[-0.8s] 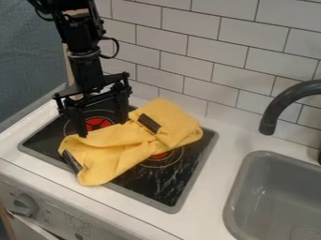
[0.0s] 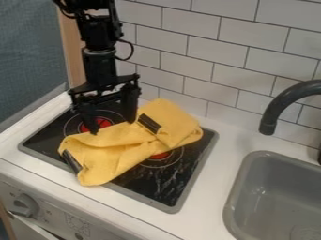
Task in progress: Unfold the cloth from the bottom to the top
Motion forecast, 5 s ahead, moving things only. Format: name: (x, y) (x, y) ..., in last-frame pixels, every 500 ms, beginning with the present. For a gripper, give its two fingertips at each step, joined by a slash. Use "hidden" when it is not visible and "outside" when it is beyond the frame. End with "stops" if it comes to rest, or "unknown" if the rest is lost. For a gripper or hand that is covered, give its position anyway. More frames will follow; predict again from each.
yellow cloth: (131, 142) (131, 142) (131, 142) (131, 142) (131, 142) (132, 143) (133, 141) (137, 136) (139, 136) (141, 138) (142, 139)
black robot gripper: (94, 134)/(131, 123) (117, 126)/(151, 117) (140, 126)/(173, 119) (144, 130)/(166, 125) (147, 133)/(158, 131) (149, 136)/(156, 134) (159, 127)/(166, 125) (180, 102)/(187, 100) (192, 104)/(199, 102) (202, 112)/(209, 110) (212, 121)/(220, 118)

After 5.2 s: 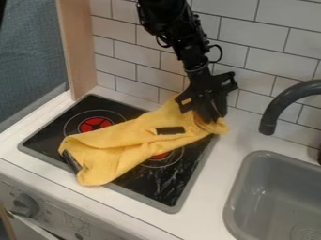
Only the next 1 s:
black robot gripper: (208, 123)/(223, 117) (201, 127)/(231, 114) (199, 118)/(232, 104)

